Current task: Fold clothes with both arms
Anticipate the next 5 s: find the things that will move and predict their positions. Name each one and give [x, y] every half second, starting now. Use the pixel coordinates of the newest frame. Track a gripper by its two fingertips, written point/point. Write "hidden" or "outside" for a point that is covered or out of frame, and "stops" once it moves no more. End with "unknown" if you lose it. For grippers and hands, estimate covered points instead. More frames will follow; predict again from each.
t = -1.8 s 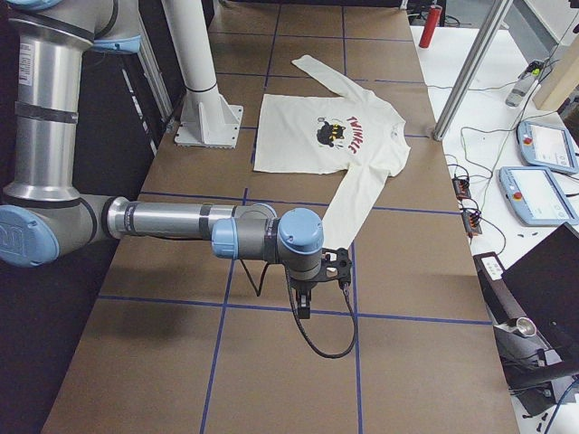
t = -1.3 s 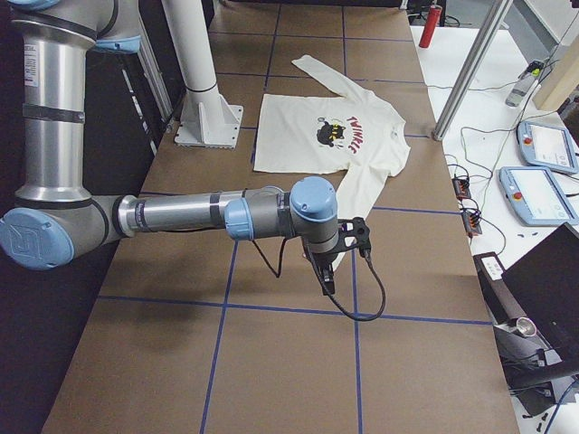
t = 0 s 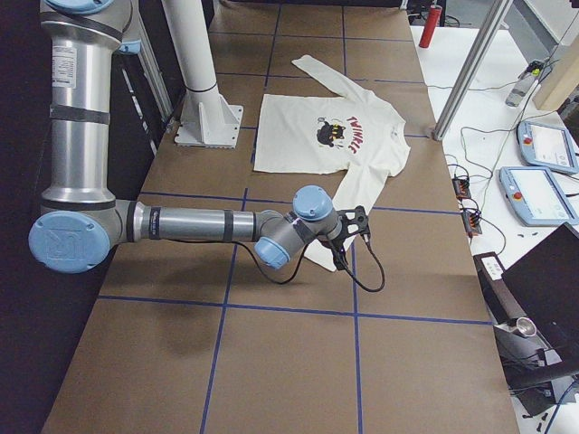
cream long-sleeve printed shirt: [337, 146] [337, 146] [337, 146] [337, 146] [337, 146] [337, 146] [337, 145] [336, 142] [335, 138] [334, 134] [333, 131]
robot's right gripper: [340, 237]/[345, 264] [334, 253]/[337, 273] [328, 256]/[332, 272] [335, 257]/[338, 270] [333, 259]/[337, 272] [333, 260]/[335, 271] [337, 254]/[337, 254] [343, 218]/[343, 218] [364, 162]/[364, 162] [372, 101]/[372, 101] [365, 74]/[365, 74]

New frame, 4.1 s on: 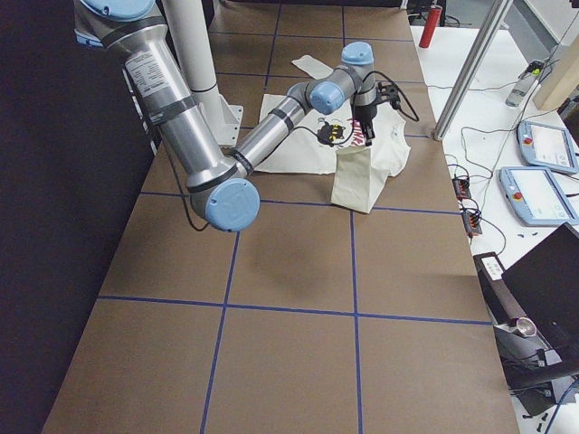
robot's left gripper: outside outside outside outside outside outside outside outside/[344, 3] [330, 22]/[322, 27] [310, 44]/[302, 50] [300, 58]/[292, 64]
robot's right gripper: [368, 145]/[368, 146] [370, 91]/[370, 91] [363, 74]/[363, 74] [355, 80]/[355, 80] [351, 79]/[351, 79] [351, 69]/[351, 74] [354, 47]/[354, 59] [369, 53]/[371, 66] [373, 103]/[381, 118] [360, 149]/[372, 168] [347, 173]/[358, 193]

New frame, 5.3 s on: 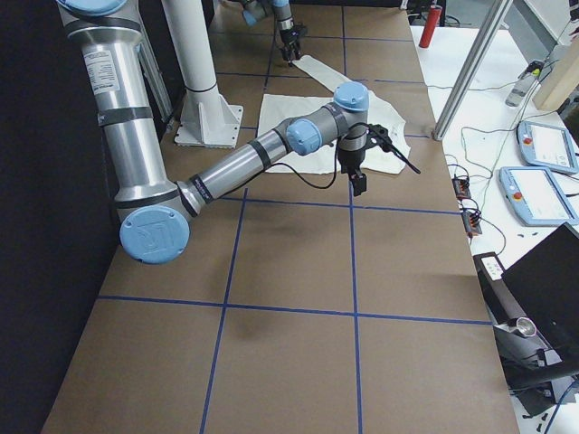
robot's left gripper: [298, 60]/[291, 67] [296, 61]/[291, 66] [295, 62]/[293, 64] [303, 59]/[303, 59] [338, 48]/[338, 49] [363, 47]/[363, 48] [383, 53]/[383, 53] [378, 89]/[378, 89] [363, 120]/[362, 122] [362, 118]/[357, 127] [363, 97]/[356, 107]
robot's right gripper: [345, 174]/[357, 195] [345, 174]/[356, 195] [345, 174]/[357, 195] [342, 180]/[353, 201] [332, 200]/[342, 222] [324, 230]/[334, 255] [320, 244]/[328, 270] [321, 245]/[328, 271] [321, 245]/[329, 271] [327, 237]/[336, 263] [336, 205]/[347, 229]

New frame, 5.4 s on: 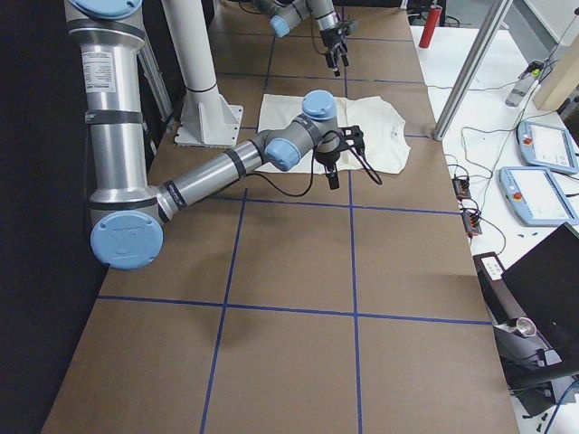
robot's left gripper: [348, 70]/[340, 79] [323, 53]/[318, 60] [293, 67]/[293, 71] [275, 82]/[275, 86] [271, 89]/[272, 94] [268, 93]/[268, 98] [268, 95]/[268, 98] [268, 96]/[268, 96] [269, 93]/[269, 93] [270, 89]/[270, 89] [271, 88]/[271, 88]
robot's right gripper: [330, 168]/[336, 191] [299, 147]/[298, 168] [274, 139]/[266, 157] [267, 133]/[259, 151] [267, 133]/[259, 151] [266, 133]/[258, 151] [266, 132]/[258, 151] [266, 133]/[257, 152] [259, 142]/[252, 158] [255, 158]/[249, 170] [258, 160]/[253, 169]

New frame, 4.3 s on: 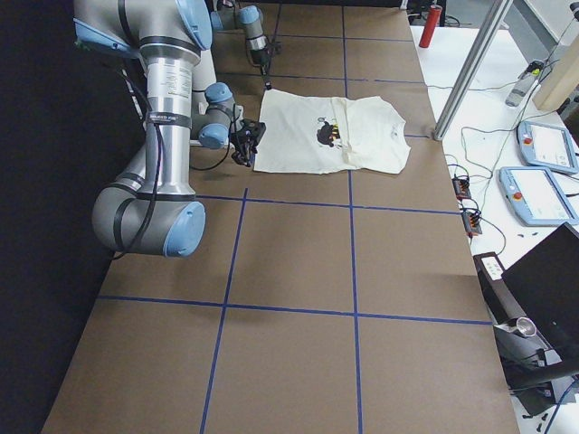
robot's left gripper: [270, 90]/[270, 90] [271, 89]/[271, 89] [272, 88]/[272, 88] [272, 88]/[272, 88] [272, 88]/[272, 88] [272, 88]/[272, 88] [272, 88]/[272, 89] [268, 80]/[268, 80] [253, 51]/[253, 51] [273, 47]/[273, 47] [311, 47]/[311, 48]
robot's right gripper: [256, 153]/[249, 166] [256, 159]/[251, 169] [259, 162]/[255, 171] [261, 165]/[257, 172] [261, 166]/[258, 173] [261, 167]/[258, 172] [261, 167]/[261, 167] [261, 148]/[261, 148] [246, 116]/[246, 116] [268, 104]/[268, 104] [311, 115]/[311, 115]

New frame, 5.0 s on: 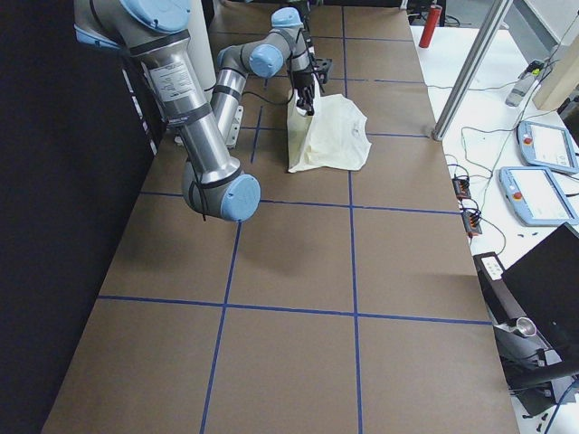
robot's left gripper: [309, 47]/[309, 47] [338, 62]/[338, 63] [351, 81]/[351, 81] [352, 85]/[352, 85] [352, 85]/[352, 85] [351, 79]/[350, 86] [328, 72]/[326, 80] [308, 86]/[307, 90] [302, 90]/[301, 94] [300, 92]/[299, 96] [298, 93]/[297, 97]
robot's right gripper: [309, 114]/[309, 114] [346, 135]/[346, 136] [360, 152]/[360, 152] [364, 156]/[364, 156] [364, 161]/[364, 162] [367, 153]/[366, 166] stops

